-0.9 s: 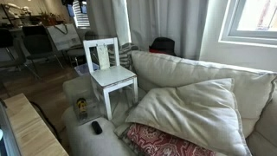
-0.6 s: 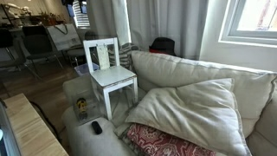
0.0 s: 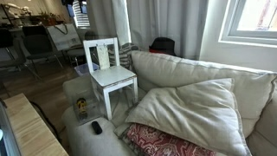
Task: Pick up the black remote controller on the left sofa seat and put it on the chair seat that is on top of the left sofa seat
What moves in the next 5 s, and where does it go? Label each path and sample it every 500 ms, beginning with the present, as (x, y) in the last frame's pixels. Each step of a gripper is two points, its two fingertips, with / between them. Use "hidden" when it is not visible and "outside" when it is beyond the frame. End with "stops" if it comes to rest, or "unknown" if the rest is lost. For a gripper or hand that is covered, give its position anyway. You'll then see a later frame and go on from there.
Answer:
gripper: (85, 14)/(74, 17) (88, 32)/(79, 32) (96, 68)/(87, 64) (96, 76)/(88, 72) (96, 81)/(89, 76) (93, 100)/(91, 90) (95, 114)/(96, 103) (95, 123)/(99, 112) (94, 128)/(101, 118) (97, 130)/(105, 121) (99, 131)/(106, 124)

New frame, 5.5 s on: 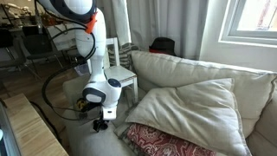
black remote controller: (100, 125) (102, 125) (103, 124) (99, 104) (94, 81) (95, 76) (99, 76) (102, 77) (104, 78) stops
gripper: (98, 131)/(107, 122) (101, 130)/(105, 125) (106, 129)/(110, 124) (107, 114)/(109, 109) (98, 84)/(97, 81) (102, 70)/(99, 68) (103, 77)/(100, 75) (108, 79)/(105, 77) (110, 76)/(105, 72) (102, 65)/(96, 61) (92, 49)/(85, 45)

